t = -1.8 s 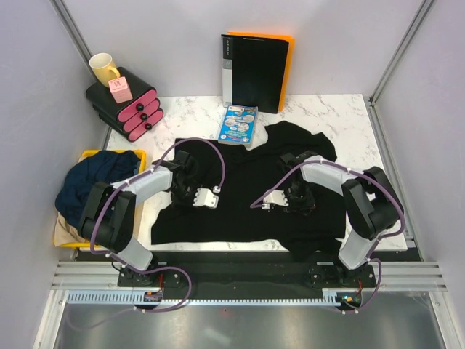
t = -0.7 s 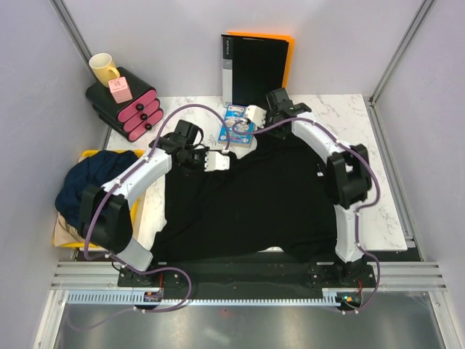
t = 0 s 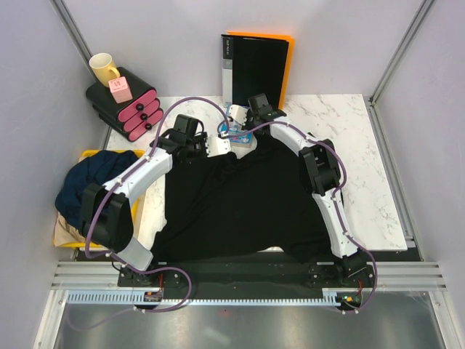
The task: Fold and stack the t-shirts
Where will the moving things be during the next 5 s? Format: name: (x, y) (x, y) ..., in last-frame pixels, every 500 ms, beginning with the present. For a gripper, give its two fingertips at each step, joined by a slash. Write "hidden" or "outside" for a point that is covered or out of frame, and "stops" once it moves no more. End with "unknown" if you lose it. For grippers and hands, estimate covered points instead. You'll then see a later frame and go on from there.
blue book: (236, 126) (230, 126) (226, 125) (224, 124) (227, 125) stops
robot's left gripper: (199, 150)/(199, 150) (198, 152)/(198, 152) (197, 153)/(197, 153) (197, 150)/(197, 150) (196, 139)/(199, 145) (214, 134)/(218, 146) (239, 139)/(239, 139) (243, 141)/(243, 141) (243, 140)/(243, 140) (239, 141)/(239, 141) (221, 131)/(225, 140)
robot's right gripper: (256, 126)/(256, 126) (248, 129)/(248, 129) (244, 132)/(244, 132) (250, 139)/(250, 139) (259, 156)/(259, 144) (279, 160)/(279, 158) (290, 161)/(290, 161) (296, 165)/(296, 165) (298, 165)/(298, 165) (291, 171)/(296, 158) (275, 164)/(281, 147)

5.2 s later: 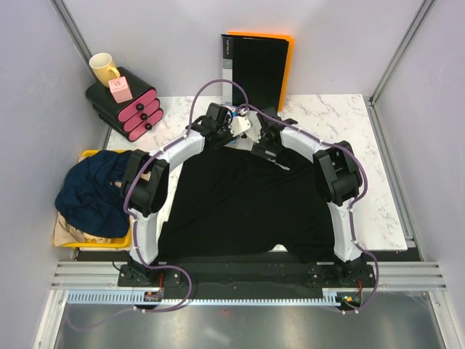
blue book: (230, 126) (230, 126) (230, 126) (229, 126) (228, 126) (224, 124) (212, 119) (199, 114) (198, 110) stops
robot's left gripper: (217, 132)/(222, 142) (218, 133)/(223, 143) (214, 137)/(219, 148) (218, 142)/(218, 142) (235, 128)/(235, 128) (248, 143)/(248, 143) (231, 140)/(231, 140) (200, 131)/(200, 131) (199, 126)/(199, 126) (189, 122)/(189, 122) (179, 116)/(188, 132)
robot's right gripper: (272, 158)/(278, 141) (271, 148)/(278, 130) (289, 142)/(300, 125) (314, 137)/(317, 133) (329, 132)/(329, 132) (328, 133)/(328, 133) (326, 133)/(326, 133) (325, 133)/(325, 133) (320, 134)/(320, 134) (320, 135)/(320, 135) (318, 149)/(331, 135)

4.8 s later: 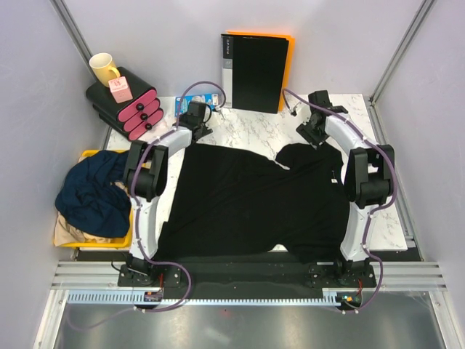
black t-shirt: (256, 203) (256, 203) (256, 203) (257, 202) (258, 195) (261, 188) (262, 186) (262, 185) (264, 183) (265, 179) (265, 178)
robot's left gripper: (183, 119)/(190, 133) (178, 137)/(185, 154) (191, 152)/(191, 152) (198, 154)/(198, 154) (191, 144)/(191, 144) (177, 141)/(177, 141) (174, 134)/(175, 136) (188, 144)/(188, 144) (188, 161)/(188, 161) (186, 164)/(186, 164) (186, 157)/(186, 157)
robot's right gripper: (316, 146)/(328, 135) (325, 169)/(332, 152) (321, 159)/(322, 157) (316, 161)/(319, 154) (316, 145)/(317, 143) (318, 136)/(322, 129) (318, 112)/(319, 111) (306, 126)/(306, 126) (306, 116)/(306, 116) (315, 113)/(315, 113) (319, 115)/(329, 105)

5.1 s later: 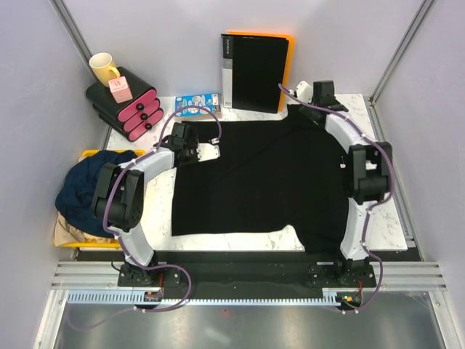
black t-shirt: (265, 178) (266, 177) (267, 169) (267, 161) (267, 158) stops
robot's left gripper: (186, 156)/(186, 156) (184, 180)/(184, 180) (185, 155)/(185, 155) (174, 150)/(174, 150) (165, 139)/(166, 142) (172, 187)/(172, 188) (176, 192)/(176, 193) (182, 197)/(182, 198) (185, 199)/(185, 200) (185, 199)/(184, 199) (184, 189)/(183, 193)
robot's right gripper: (321, 117)/(331, 106) (329, 181)/(329, 180) (325, 173)/(325, 173) (327, 148)/(327, 148) (332, 155)/(335, 143) (338, 210)/(335, 197) (326, 221)/(323, 208) (320, 217)/(320, 205) (324, 213)/(324, 211) (322, 206)/(322, 205) (322, 205)/(322, 203)

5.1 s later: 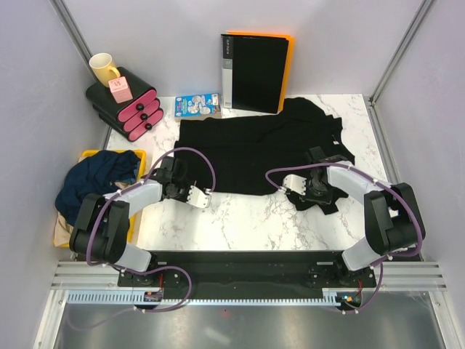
black t-shirt: (267, 156) (267, 156) (267, 153) (265, 155) (263, 159) (261, 164) (262, 162) (262, 161) (261, 160) stops
robot's left gripper: (184, 190)/(184, 190) (184, 188)/(184, 188) (182, 185)/(182, 185) (176, 191)/(176, 191) (171, 204)/(171, 204) (169, 217)/(169, 217) (172, 199)/(172, 199) (175, 191)/(175, 191) (177, 179)/(177, 179) stops
robot's right gripper: (322, 204)/(322, 202) (323, 202)/(323, 201) (327, 185)/(327, 185) (343, 192)/(343, 192) (349, 199)/(349, 199) (350, 203)/(350, 203) (343, 183)/(343, 183) (332, 164)/(332, 164) (328, 159)/(328, 159) (324, 154)/(324, 154) (323, 151)/(323, 151)

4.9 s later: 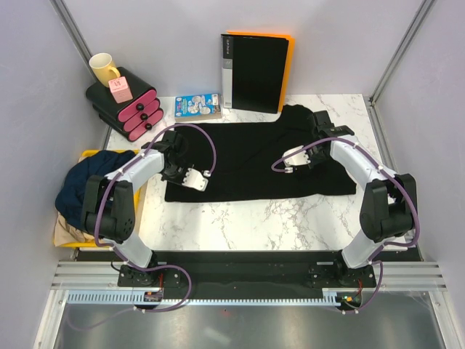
robot's left gripper: (176, 178)/(176, 178) (177, 168)/(170, 186) (175, 168)/(168, 188) (180, 168)/(172, 190) (184, 177)/(176, 198) (185, 179)/(177, 199) (182, 177)/(173, 198) (178, 175)/(169, 196) (183, 166)/(176, 188) (182, 169)/(176, 191) (182, 170)/(176, 192)
robot's right gripper: (323, 152)/(323, 152) (317, 150)/(314, 139) (324, 140)/(325, 126) (343, 190)/(343, 178) (342, 201)/(341, 188) (344, 196)/(345, 193) (349, 193)/(349, 193) (354, 197)/(354, 187) (327, 161)/(328, 152) (302, 159)/(302, 152) (299, 164)/(298, 157)

